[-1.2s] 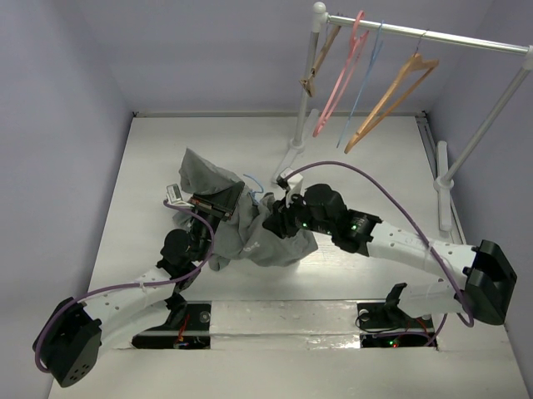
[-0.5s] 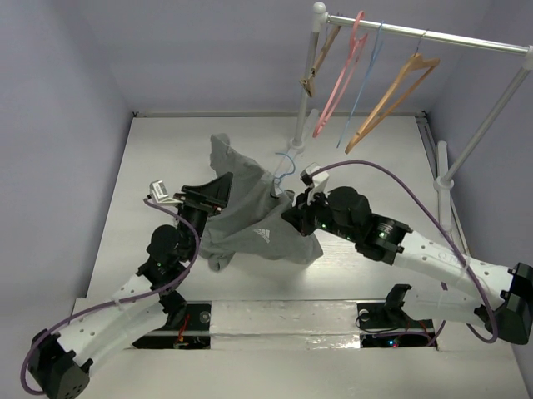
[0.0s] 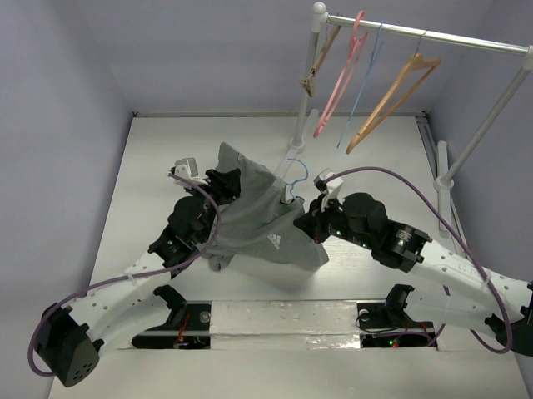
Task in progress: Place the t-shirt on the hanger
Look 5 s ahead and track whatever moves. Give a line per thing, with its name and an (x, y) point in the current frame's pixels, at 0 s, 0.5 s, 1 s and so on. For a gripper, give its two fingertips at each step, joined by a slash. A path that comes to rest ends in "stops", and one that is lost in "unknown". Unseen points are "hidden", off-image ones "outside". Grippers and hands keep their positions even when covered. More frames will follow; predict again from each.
gray t-shirt: (257, 218) (259, 219) (258, 219) (256, 219) (264, 215) (283, 225) (296, 236) (313, 225) (335, 205) (367, 181) (406, 160)
light blue wire hanger: (280, 198) (282, 200) (284, 200) (290, 202) (305, 191) (329, 193) (345, 201) (374, 179) (417, 149) (458, 114) (491, 79)
robot's left gripper: (223, 172)/(235, 169) (236, 170)/(245, 169) (238, 163)/(240, 163) (209, 143)/(211, 143) (205, 138)/(206, 137) (200, 144)/(211, 142) (203, 161)/(215, 162) (184, 177)/(212, 188) (191, 183)/(220, 196) (197, 186)/(226, 200) (200, 186)/(230, 199)
robot's right gripper: (294, 221)/(294, 221) (296, 224)/(296, 224) (296, 225)/(296, 225) (300, 233)/(300, 233) (321, 219)/(321, 219) (337, 229)/(337, 229) (356, 243)/(356, 243) (378, 213)/(378, 213) (413, 181)/(413, 181) (449, 150)/(449, 150) (475, 116)/(475, 116)

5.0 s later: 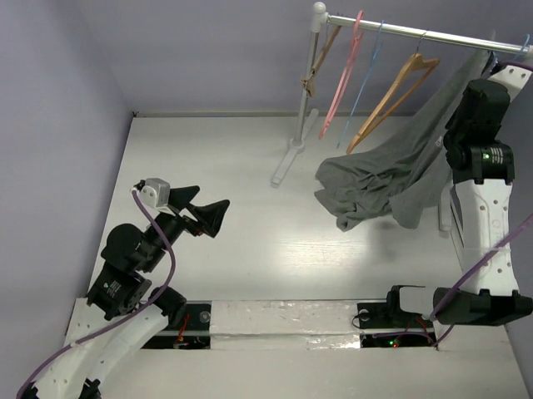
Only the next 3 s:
gray t-shirt: (406, 160) (406, 161) (408, 159) (410, 158) (412, 159) (417, 156) (418, 153)
robot's left gripper: (200, 186)/(230, 199) (209, 187)/(237, 201) (213, 184)/(241, 197) (214, 184)/(242, 197) (210, 183)/(239, 194) (194, 176)/(226, 183) (180, 164)/(212, 171)
robot's right gripper: (475, 116)/(475, 116) (474, 110)/(474, 110) (477, 106)/(477, 106) (472, 107)/(472, 107) (460, 95)/(488, 113) (409, 136)/(432, 144) (397, 184)/(423, 163)

